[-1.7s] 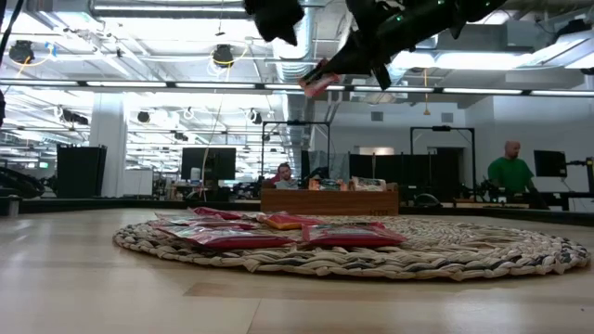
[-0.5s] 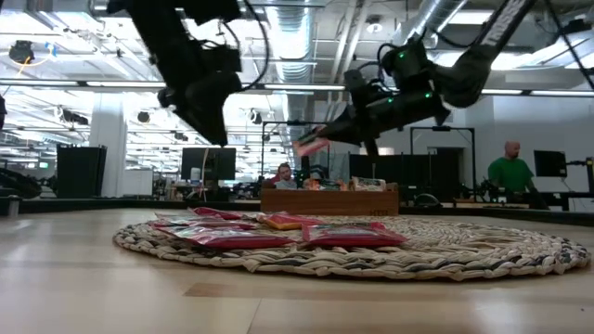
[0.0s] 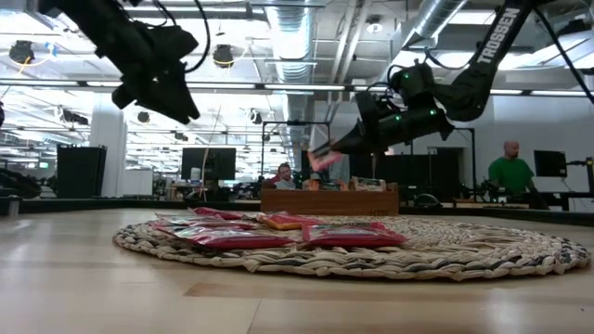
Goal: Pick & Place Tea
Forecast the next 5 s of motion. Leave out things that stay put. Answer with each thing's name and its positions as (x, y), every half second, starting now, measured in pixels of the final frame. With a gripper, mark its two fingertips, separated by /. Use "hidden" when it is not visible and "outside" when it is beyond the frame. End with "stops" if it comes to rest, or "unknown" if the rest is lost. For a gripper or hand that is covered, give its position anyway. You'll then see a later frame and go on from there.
orange tea packet: (325, 159) (326, 170) (326, 176) (325, 178) (326, 184) (327, 188) stops
robot's left gripper: (191, 121)/(199, 116) (187, 122)/(195, 118) (187, 123)/(195, 118) (187, 123)/(195, 118) (187, 123)/(195, 118) (187, 123)/(195, 118) (186, 124)/(194, 119) (183, 127)/(190, 123) (173, 134)/(179, 131) (168, 137)/(173, 135) (156, 143)/(159, 143)
robot's right gripper: (329, 148)/(329, 148) (330, 157)/(330, 157) (328, 159)/(328, 159) (328, 160)/(328, 160) (328, 166)/(330, 167) (332, 173)/(334, 174) (341, 133)/(343, 134) (373, 75)/(371, 79) (349, 100)/(344, 103) (315, 132)/(308, 136) (315, 168)/(302, 177)

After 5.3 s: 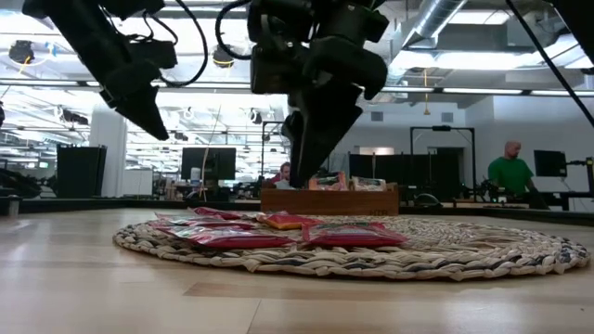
orange tea packet: (290, 222) (290, 222) (290, 221) (292, 219) (294, 217) (301, 220) (307, 210) (315, 167) (324, 143) (328, 147) (326, 151)
robot's left gripper: (165, 138)/(167, 138) (177, 141)/(181, 140) (169, 161)/(173, 160) stops
robot's right gripper: (307, 177)/(297, 186) (305, 202)/(298, 207) (296, 207)/(293, 209) (298, 218)/(295, 219) (298, 218)/(296, 219) (299, 219)/(299, 219) (309, 216)/(309, 216) (305, 133)/(305, 133) (322, 120)/(322, 120) (333, 132)/(333, 132) (323, 132)/(323, 132)

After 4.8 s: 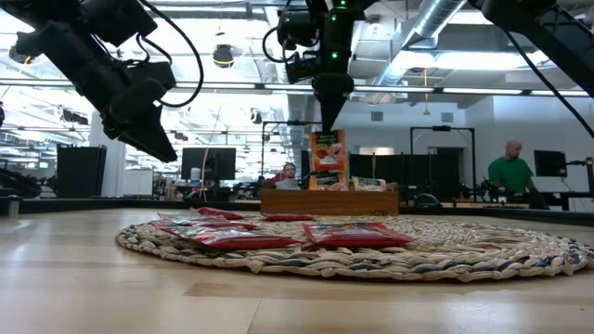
orange tea packet: (328, 150) (324, 152) (327, 167) (329, 170) (329, 175) (329, 181) (328, 186) stops
robot's right gripper: (327, 132)/(327, 132) (322, 134)/(322, 134) (324, 146)/(324, 146) (328, 148)/(328, 148) (333, 162)/(333, 162) (330, 169)/(330, 169) (325, 168)/(325, 168) (328, 168)/(326, 167) (338, 105)/(336, 111) (378, 33)/(368, 45) (428, 35)/(423, 44)

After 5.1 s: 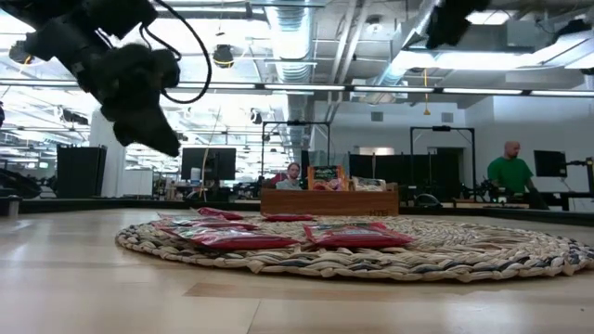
robot's left gripper: (180, 153)/(180, 146) (221, 106)/(224, 96) (234, 138)/(239, 134) (226, 152)/(231, 150) (226, 152)/(232, 150) (226, 153)/(235, 145) (223, 185)/(235, 179) (216, 199)/(225, 198) (212, 211)/(216, 211) (211, 216)/(215, 217) (212, 216)/(214, 217)
robot's right gripper: (434, 38)/(430, 48) (448, 75)/(444, 85) (466, 65)/(461, 76) (487, 54)/(481, 66) stops

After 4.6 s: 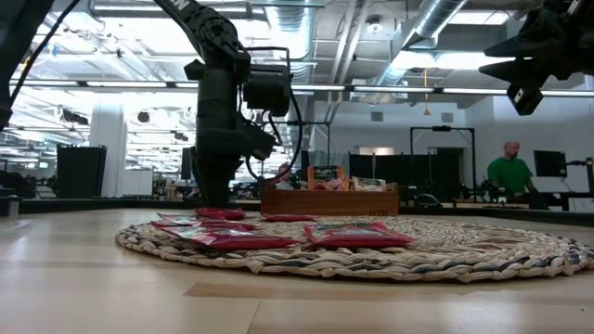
red tea packet: (220, 213) (215, 211) (211, 210) (212, 204) (217, 196) (245, 162) (274, 150) (291, 154) (292, 171) (291, 181) (291, 189)
robot's left gripper: (211, 216)/(215, 217) (211, 216)/(213, 217) (205, 216)/(206, 217) (206, 216)/(206, 216) (208, 205)/(208, 205) (233, 160)/(233, 160) (284, 121)/(284, 121) (287, 138)/(287, 138) (289, 147)/(289, 147) (287, 158)/(287, 158) (287, 166)/(287, 166)

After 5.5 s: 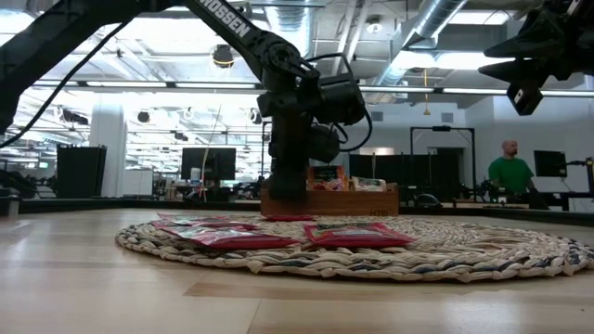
robot's left gripper: (288, 173)/(288, 173) (286, 174)/(286, 174) (284, 159)/(283, 170) (281, 76)/(281, 87) (292, 45)/(299, 35) (293, 117)/(300, 111) (285, 196)/(290, 196) (290, 197)/(293, 197) (296, 195)/(297, 197) (286, 210)/(287, 213) (287, 209)/(289, 213)

